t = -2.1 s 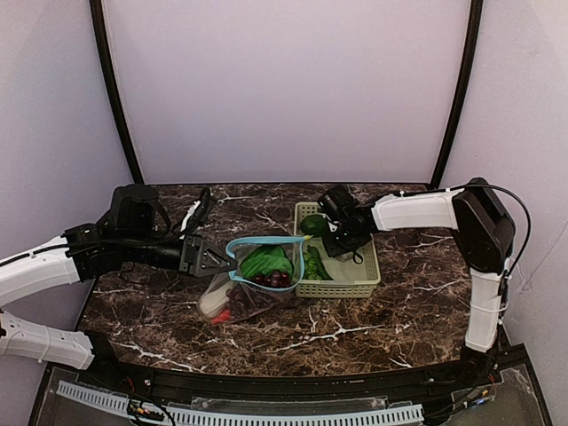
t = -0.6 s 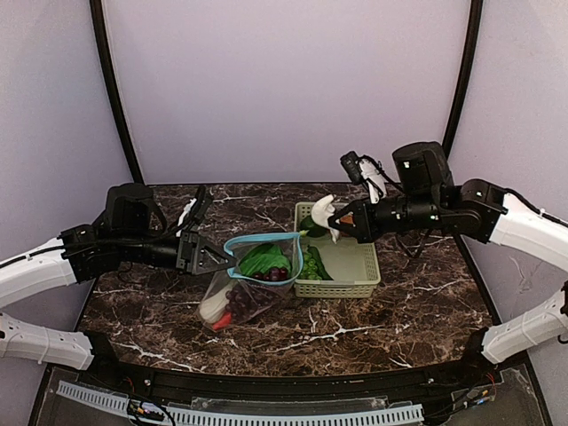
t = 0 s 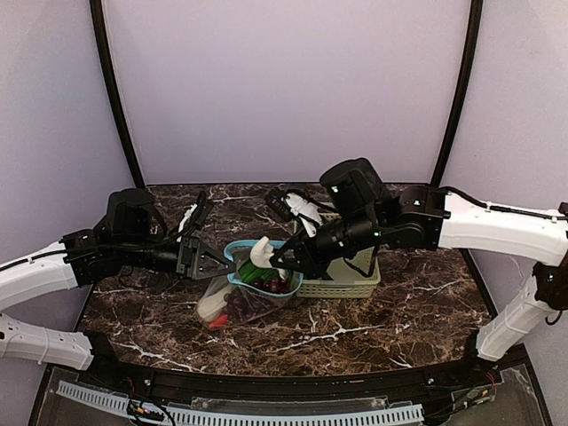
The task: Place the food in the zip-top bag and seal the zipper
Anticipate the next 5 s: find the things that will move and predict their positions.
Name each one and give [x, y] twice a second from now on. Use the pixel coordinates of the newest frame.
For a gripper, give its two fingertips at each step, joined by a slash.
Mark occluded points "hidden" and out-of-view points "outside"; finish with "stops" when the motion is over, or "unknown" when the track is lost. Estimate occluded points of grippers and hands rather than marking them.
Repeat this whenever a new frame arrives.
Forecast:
white garlic bulb: [263, 255] [253, 264] [246, 270] [246, 270] [242, 272] [239, 279] [239, 283] [238, 285] [233, 283] stops
green avocado: hidden hidden hidden hidden hidden [314, 225] [314, 225] [314, 226] [313, 227] [317, 230] [321, 214]
left gripper: [235, 266]/[234, 270] [237, 268]/[236, 271] [238, 268]/[237, 272] [237, 267]/[236, 270] [231, 268]/[230, 272] [227, 271]/[226, 275] [224, 275]/[223, 278] [221, 275]/[220, 279] stops
right gripper: [272, 256]/[273, 264] [260, 264]/[261, 272] [252, 270]/[252, 279] [257, 265]/[257, 278] [277, 241]/[293, 255] [313, 218]/[326, 232] [309, 217]/[324, 229] [305, 218]/[322, 228] [302, 222]/[318, 234] [306, 227]/[320, 240] [310, 211]/[324, 226]

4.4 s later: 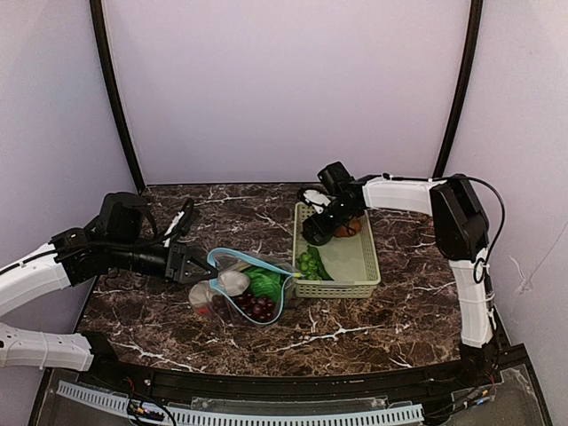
white garlic bulb: [233, 283] [234, 282] [234, 280] [239, 280] [249, 280] [250, 279] [249, 278] stops
green avocado: [317, 232] [320, 216] [324, 200] [323, 192] [297, 251] [278, 273] [271, 277] [272, 276] [274, 277] stops
left gripper: [217, 272]/[217, 275] [219, 272]/[218, 275] [220, 272]/[219, 275] [226, 275]/[225, 278] [238, 275]/[238, 279] [240, 274]/[240, 278] [239, 273]/[238, 276] [237, 272]/[237, 276] stops
right gripper: [305, 229]/[319, 242] [310, 214]/[323, 227] [314, 198]/[327, 213] [313, 191]/[326, 206] [294, 246]/[290, 263] [276, 267]/[271, 285] [268, 272]/[263, 290] [264, 271]/[266, 289] [284, 260]/[300, 281] [315, 251]/[324, 272] [332, 250]/[324, 269]

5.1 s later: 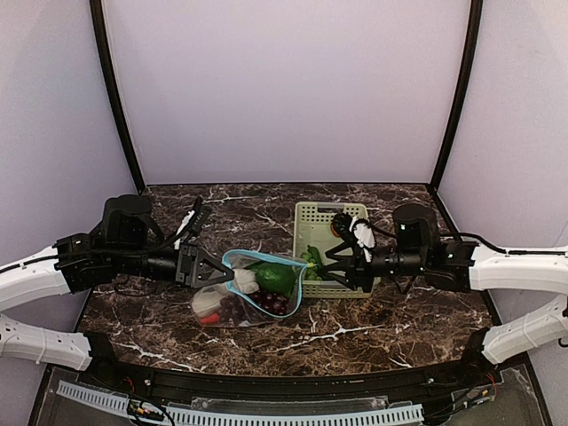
clear zip-top bag with blue zipper: [251, 289] [251, 289] [251, 289] [254, 287] [262, 291] [267, 294] [268, 293] [267, 292] [267, 293] stops
white garlic bulb: [245, 280] [245, 281] [244, 282] [244, 281] [242, 287] [243, 294] [245, 294] [245, 292] [244, 292] [247, 293] [251, 292]
left gripper: [234, 273]/[233, 277] [234, 274]/[233, 278] [234, 275]/[233, 278] [230, 271]/[229, 274] [219, 265]/[218, 270] [209, 243]/[207, 247] [237, 219]/[243, 234] [283, 229]/[293, 251] [304, 249]/[309, 266] [310, 258]/[311, 266] [313, 261]/[312, 264]
right gripper: [327, 254]/[318, 272] [321, 258]/[315, 271] [314, 262]/[312, 270] [314, 263]/[313, 267] [318, 270]/[318, 274] [316, 276]/[316, 280] [314, 272]/[314, 277] [314, 266]/[314, 270] stops

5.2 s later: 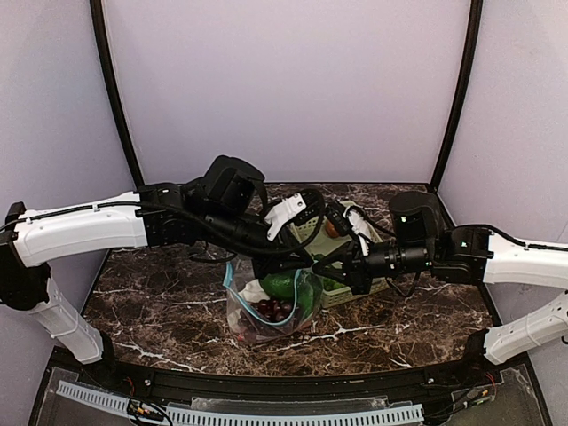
white garlic bulb: [253, 292] [247, 292] [239, 291] [239, 291] [240, 293] [240, 293] [247, 295] stops
green avocado: [280, 283] [274, 282] [265, 280] [266, 281] [266, 282] [266, 282] [274, 281] [279, 280] [282, 281] stops
left gripper: [313, 261]/[312, 264] [310, 258]/[309, 261] [304, 253]/[303, 257] [304, 255]/[303, 258] [304, 258]/[303, 262] [305, 257]/[304, 260] [306, 256]/[306, 259] [303, 257]/[302, 261] [295, 260]/[293, 264] [283, 264]/[281, 267] [273, 269]/[271, 272]
right gripper: [312, 265]/[312, 270] [326, 257]/[324, 275] [337, 256]/[331, 281] [313, 259]/[311, 276] [307, 260]/[306, 270] [304, 262]/[304, 268] [311, 260]/[311, 265] [316, 259]/[316, 264] [321, 259]/[321, 264] [325, 259]/[325, 264] [330, 259]/[330, 264]

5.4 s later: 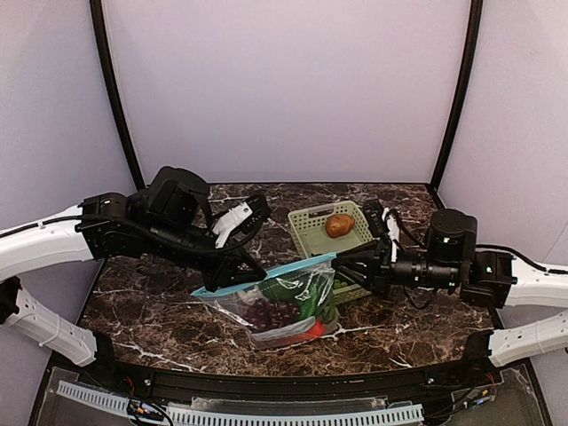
clear zip-top bag with blue zipper: [277, 300] [276, 301] [275, 303] [275, 303] [275, 301] [276, 300] [284, 298] [289, 297] [294, 297] [300, 296] [300, 296]
white garlic bulb: [250, 295] [250, 295] [249, 296] [249, 296] [249, 296] [248, 296] [256, 294] [262, 295] [272, 294] stops
green avocado: [283, 288] [284, 289] [284, 289] [284, 289] [281, 288] [283, 287] [292, 283] [300, 281] [305, 280] [310, 278] [311, 278]
left gripper: [266, 274]/[264, 278] [264, 276]/[263, 279] [263, 277]/[261, 280] [263, 277]/[261, 280] [265, 275]/[263, 279] [261, 276]/[260, 279] [258, 277]/[256, 280] [251, 279]/[249, 282] [247, 281]/[245, 284] [243, 281]/[241, 285] [242, 281]/[240, 285]
right gripper: [332, 261]/[332, 265] [328, 256]/[324, 267] [322, 253]/[317, 268] [316, 256]/[315, 263] [318, 256]/[319, 260] [323, 254]/[323, 258] [331, 249]/[332, 253] [337, 245]/[338, 250] [344, 243]/[345, 247] [349, 241]/[350, 245] [351, 241]/[351, 245]

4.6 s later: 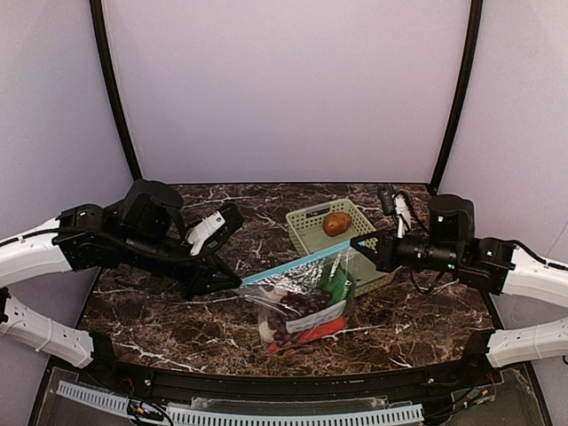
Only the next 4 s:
clear zip-top bag with blue zipper: [301, 296] [300, 296] [295, 298] [275, 293] [260, 275] [248, 286] stops
white garlic bulb: [276, 294] [275, 294] [274, 296] hidden [234, 294] [227, 301] stops
green avocado: [311, 278] [311, 278] [306, 279] [283, 276] [257, 260] [240, 268] stops
left gripper: [242, 281]/[240, 285] [241, 282]/[240, 285] [235, 282]/[233, 286] [208, 265]/[206, 268] [201, 262]/[199, 266] [203, 261]/[206, 269] [180, 246]/[181, 256] [156, 232]/[156, 242] [138, 225]/[136, 238]
right gripper: [351, 241]/[351, 245] [350, 241]/[351, 245] [340, 245]/[340, 250] [322, 247]/[323, 252] [340, 227]/[342, 235] [359, 232]/[363, 242] [391, 226]/[395, 239] [423, 219]/[427, 235] [430, 220]/[437, 243]

